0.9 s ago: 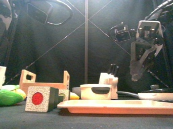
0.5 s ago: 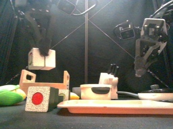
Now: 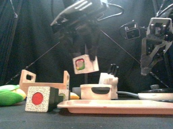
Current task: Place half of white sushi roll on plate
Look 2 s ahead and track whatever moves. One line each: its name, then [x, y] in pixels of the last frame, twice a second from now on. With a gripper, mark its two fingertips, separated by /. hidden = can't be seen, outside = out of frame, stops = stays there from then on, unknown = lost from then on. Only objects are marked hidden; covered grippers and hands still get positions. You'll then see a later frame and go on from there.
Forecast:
white sushi roll half: [86, 64] [103, 68] [110, 79] [115, 90] [115, 97]
left gripper: [80, 61]/[93, 60] [95, 66]/[112, 63] [100, 78]/[119, 74] [101, 87]/[125, 83] [99, 89]/[126, 85]
right gripper: [143, 75]/[145, 75] [156, 79]/[158, 79] [159, 76]/[161, 76] [160, 75]/[163, 75] [160, 75]/[163, 75]

